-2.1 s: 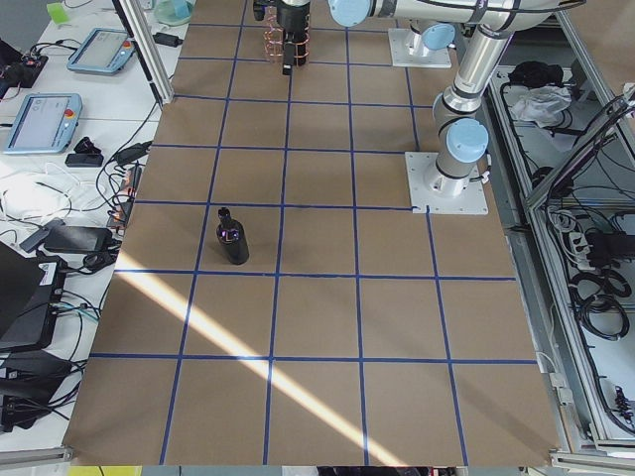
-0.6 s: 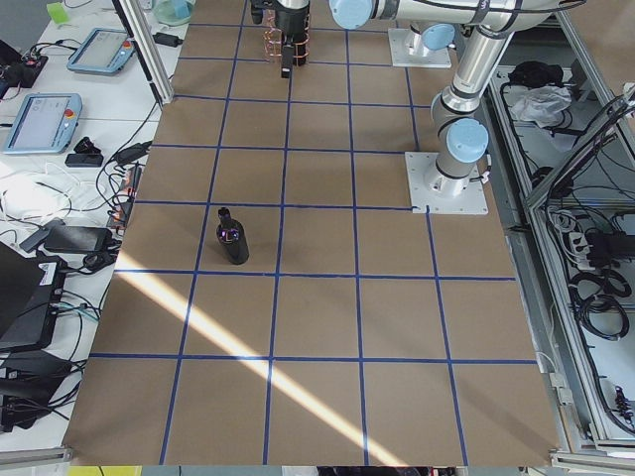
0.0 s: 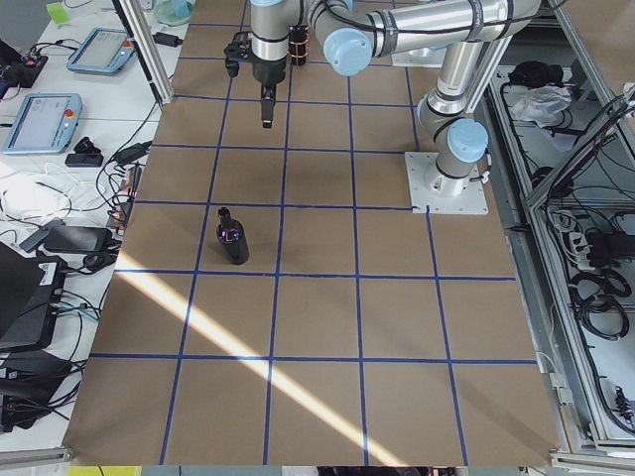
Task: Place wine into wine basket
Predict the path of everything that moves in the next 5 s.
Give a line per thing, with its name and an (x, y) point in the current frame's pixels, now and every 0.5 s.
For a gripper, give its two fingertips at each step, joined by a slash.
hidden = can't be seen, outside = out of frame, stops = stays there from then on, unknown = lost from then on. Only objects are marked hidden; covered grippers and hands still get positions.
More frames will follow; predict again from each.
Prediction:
dark wine bottle: (232, 238) (232, 238) (232, 238) (232, 238) (232, 238) (232, 238) (235, 231) (239, 221) (262, 185) (286, 145) (309, 108)
robot's left gripper: (267, 128)/(269, 105) (240, 173)/(245, 147) (213, 201)/(221, 174) (209, 222)/(217, 195) (215, 228)/(221, 204) (224, 225)/(227, 216) (227, 224)/(229, 215) (230, 209)/(232, 199) (255, 170)/(256, 161) (285, 118)/(283, 110) (305, 90)/(303, 83)

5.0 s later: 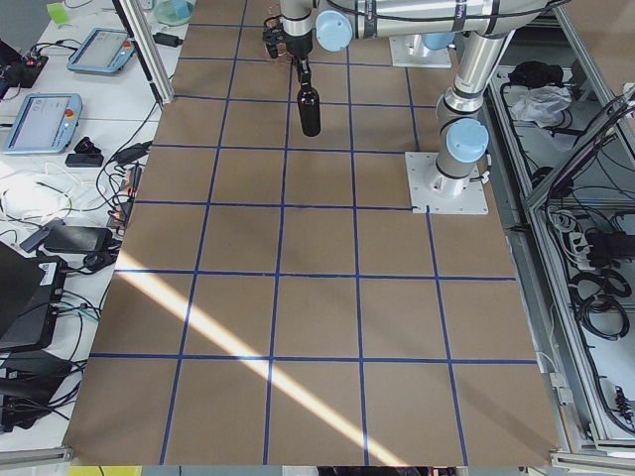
dark wine bottle: (309, 108) (313, 111) (315, 114) (316, 117) stops
robot's left gripper: (304, 91)/(302, 84) (311, 92)/(309, 85) (310, 97)/(308, 91) (312, 100)/(309, 93) (309, 99)/(302, 83) (290, 100)/(285, 79) (288, 99)/(286, 76) (291, 97)/(287, 74) (294, 99)/(288, 76) stops
robot's right gripper: outside outside outside outside outside outside outside (322, 32)/(324, 18) (325, 71)/(328, 57) (324, 85)/(326, 70) (322, 91)/(322, 76)

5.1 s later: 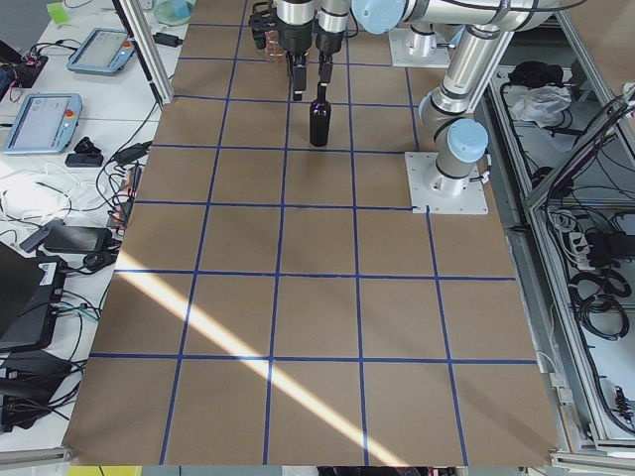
dark wine bottle: (319, 118) (319, 119) (319, 121) (319, 122) (318, 79) (317, 34) hidden hidden hidden hidden hidden
robot's left gripper: (297, 101)/(292, 79) (297, 101)/(292, 79) (297, 101)/(292, 79) (297, 101)/(291, 79) (297, 101)/(291, 79) (297, 101)/(291, 79) (297, 101)/(291, 79) (298, 96)/(292, 74) (307, 70)/(298, 51) stops
robot's right gripper: (321, 92)/(321, 77) (321, 96)/(319, 81) (322, 97)/(321, 87) (321, 94)/(321, 88) (320, 61)/(320, 56) outside outside outside outside outside outside

